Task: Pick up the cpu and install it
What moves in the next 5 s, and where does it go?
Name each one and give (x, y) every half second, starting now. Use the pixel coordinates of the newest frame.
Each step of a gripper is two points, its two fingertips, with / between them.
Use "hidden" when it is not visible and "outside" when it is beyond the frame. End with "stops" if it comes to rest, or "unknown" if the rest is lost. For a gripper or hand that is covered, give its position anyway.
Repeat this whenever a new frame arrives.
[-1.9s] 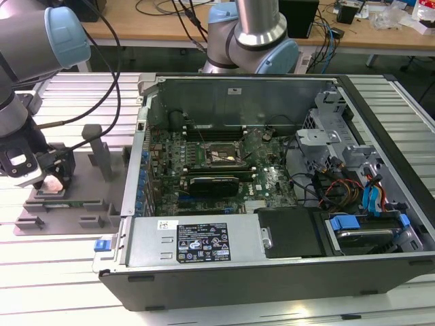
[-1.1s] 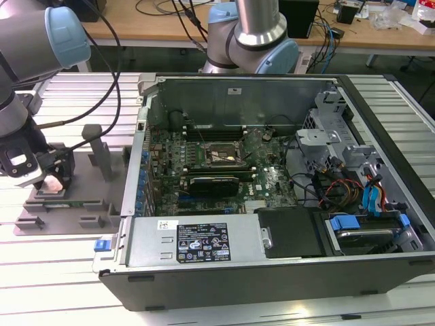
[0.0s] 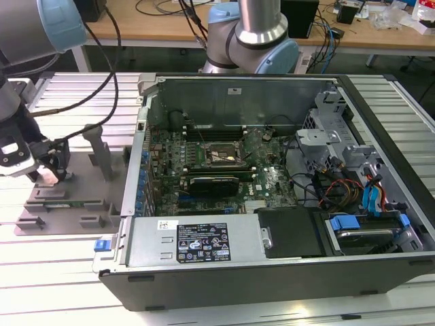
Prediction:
square silver CPU: (48, 177) (42, 169) (37, 163) (33, 158) (28, 150) (23, 143) (19, 137) (15, 132) (12, 128) (10, 124) (9, 122)
gripper: (65, 180)/(42, 182) (60, 173)/(37, 174) (55, 165)/(31, 166) (52, 159)/(27, 160) (49, 154)/(23, 156) (45, 148)/(18, 149) (41, 142)/(14, 143) (38, 138)/(10, 139) (36, 134)/(8, 135) (34, 131)/(5, 132) (32, 127)/(3, 128)

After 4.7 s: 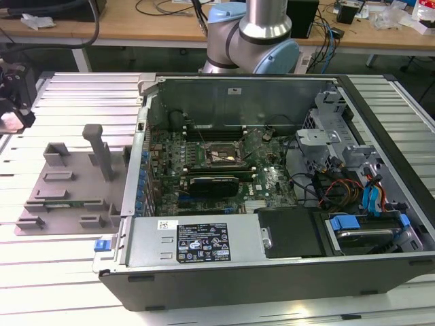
square silver CPU: (10, 123) (8, 121) (7, 118) (5, 116) (3, 111) (1, 106) (0, 103) (1, 103) (3, 103) (6, 103) (11, 103)
gripper: (33, 129)/(5, 130) (31, 125)/(2, 126) (30, 124)/(1, 125) (29, 122)/outside (27, 119)/outside (22, 112)/outside (21, 110)/outside (24, 110)/outside (28, 110)/outside (30, 110)/outside (35, 109)/(4, 110)

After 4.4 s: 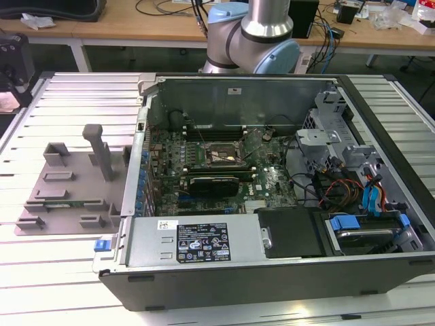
square silver CPU: (5, 103) (10, 103) (14, 103) (19, 103) (24, 103) (31, 103) (39, 103) (43, 103) (48, 103) (54, 103) (61, 103)
gripper: (30, 110)/outside (34, 110)/(3, 110) (39, 109)/(8, 110) (44, 109)/(14, 110) (50, 109)/(20, 110) (56, 109)/(26, 110) (63, 109)/(33, 110) (67, 109)/(37, 110) (73, 109)/(43, 110) (78, 109)/(48, 110) (84, 109)/(54, 110)

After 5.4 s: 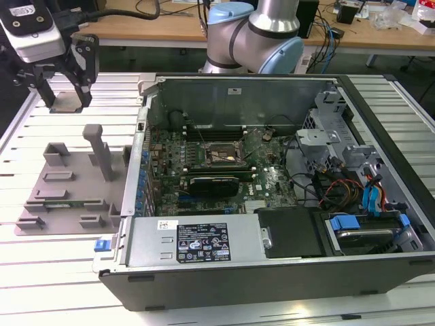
square silver CPU: (67, 103) (74, 102) (82, 102) (90, 102) (98, 102) (109, 102) (122, 102) (135, 101) (147, 101) (158, 101) (168, 101)
gripper: (89, 109)/(60, 109) (97, 108)/(67, 109) (106, 108)/(76, 109) (113, 108)/(84, 109) (121, 108)/(92, 109) (128, 108)/(99, 109) (140, 108)/(112, 109) (153, 107)/(125, 108) (166, 107)/(137, 108) (174, 107)/(145, 108) (181, 107)/(153, 108)

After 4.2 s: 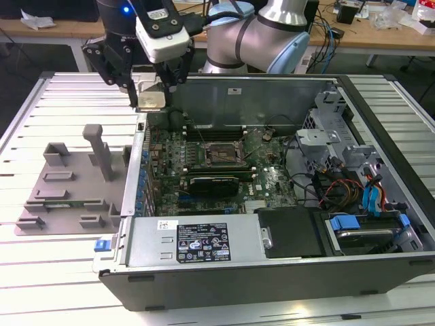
square silver CPU: (152, 101) (162, 101) (172, 101) (182, 101) (192, 101) (200, 103) (207, 105) (213, 107) (218, 110) (218, 114) (217, 117)
gripper: (169, 107)/(140, 108) (177, 107)/(148, 108) (185, 107)/(157, 108) (197, 107)/(169, 108) (210, 106)/(182, 107) (223, 106)/(196, 107) (232, 106)/(205, 107) (232, 110)/(205, 111) (232, 114)/(205, 115) (231, 118)/(205, 119) (231, 122)/(205, 123)

